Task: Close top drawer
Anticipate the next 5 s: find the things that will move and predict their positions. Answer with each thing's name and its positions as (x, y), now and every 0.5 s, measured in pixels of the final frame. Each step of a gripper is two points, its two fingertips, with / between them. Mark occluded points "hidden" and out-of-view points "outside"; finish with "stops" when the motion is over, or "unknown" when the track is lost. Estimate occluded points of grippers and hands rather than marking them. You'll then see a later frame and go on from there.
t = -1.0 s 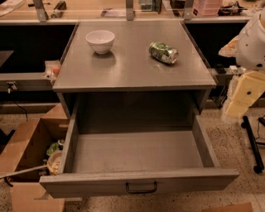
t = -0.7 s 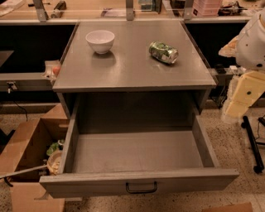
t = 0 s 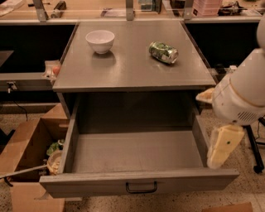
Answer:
grey top drawer: (138, 146) (138, 146) (138, 146) (138, 145) (138, 143) (138, 143) (137, 139) (137, 135) stops
robot gripper: (197, 98)/(212, 166) (185, 155)/(195, 193) (188, 182)/(192, 198) (190, 196)/(191, 201) (188, 197)/(189, 202) (188, 197)/(189, 202) (187, 183)/(193, 207) (187, 171)/(196, 210) (186, 175)/(193, 210) (184, 180)/(187, 193) (182, 175)/(183, 179)

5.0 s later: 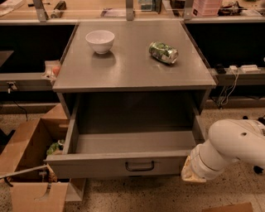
grey top drawer: (137, 135) (137, 133) (137, 132) (136, 130) (136, 123) stops
robot gripper: (182, 175)/(183, 179) (180, 169)/(181, 173) (180, 169)/(181, 174) (180, 161)/(183, 181) (180, 144)/(189, 199) (177, 149)/(182, 182) (174, 152)/(176, 157) (173, 146)/(174, 150) (173, 145)/(174, 149) (173, 142)/(176, 155) (173, 140)/(177, 162)

